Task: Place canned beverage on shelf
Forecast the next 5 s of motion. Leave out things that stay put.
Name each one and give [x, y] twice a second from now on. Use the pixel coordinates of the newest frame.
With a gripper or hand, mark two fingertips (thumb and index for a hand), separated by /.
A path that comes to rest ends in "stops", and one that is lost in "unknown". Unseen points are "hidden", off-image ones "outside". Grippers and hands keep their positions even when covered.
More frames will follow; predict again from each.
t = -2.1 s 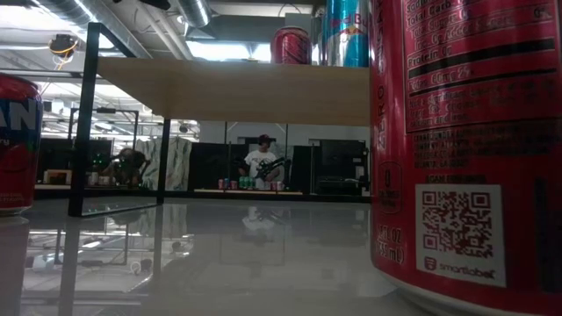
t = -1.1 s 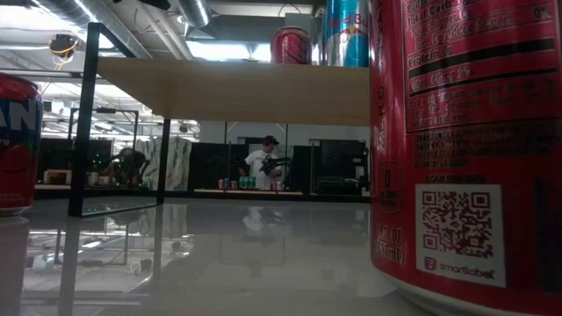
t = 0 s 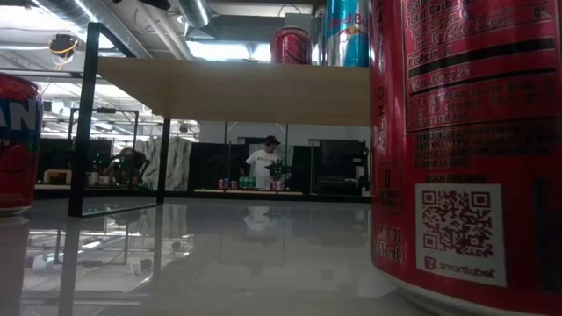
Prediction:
red and blue can: hidden hidden hidden [392, 70] [396, 95] [406, 135] [409, 140] [411, 140] [412, 140] [413, 140] hidden
robot's right gripper: outside outside outside/[503, 41] outside/[416, 55] [408, 27]/[410, 74] [426, 65]/[422, 104] [426, 65]/[422, 104] [426, 65]/[422, 104] [426, 58]/[421, 106] [430, 56]/[424, 106] outside/[436, 49]

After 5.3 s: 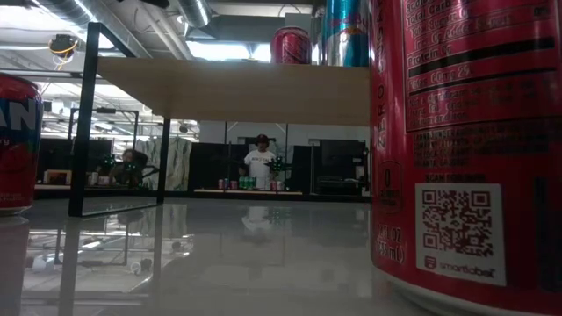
black robot hand: outside outside outside outside outside outside [413, 9]/[378, 31] [419, 23]/[383, 50] [429, 59]/[394, 87] stops
robot's left gripper: [173, 9]/outside [181, 23]/outside outside outside outside outside [421, 26]/outside [401, 61]/outside [405, 96]/[467, 47] [410, 101]/[474, 55] [418, 94]/[467, 58]
robot's right gripper: outside/[435, 12] outside outside outside outside outside outside stops

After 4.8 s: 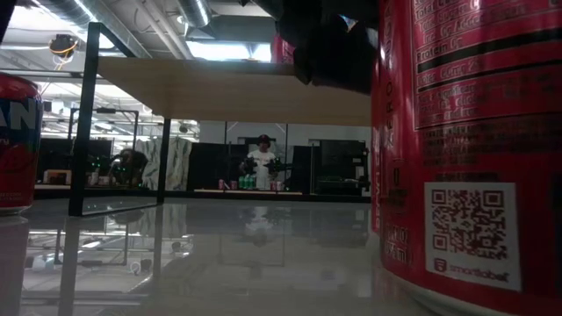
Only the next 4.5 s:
red and blue can: [421, 140] [418, 139] hidden hidden hidden hidden [227, 4] [221, 20] [225, 28] [225, 28]
black robot hand: [430, 57]/[395, 84] [430, 54]/[393, 81] [435, 4]/[400, 18] outside outside outside outside [216, 1]/[190, 21] [221, 9]/[196, 26] [221, 9]/[196, 26]
robot's left gripper: [414, 96]/[474, 53] [421, 89]/[467, 50] [433, 30]/outside outside outside outside outside [236, 27]/[226, 2] [239, 40]/[229, 14] [239, 42]/[230, 14]

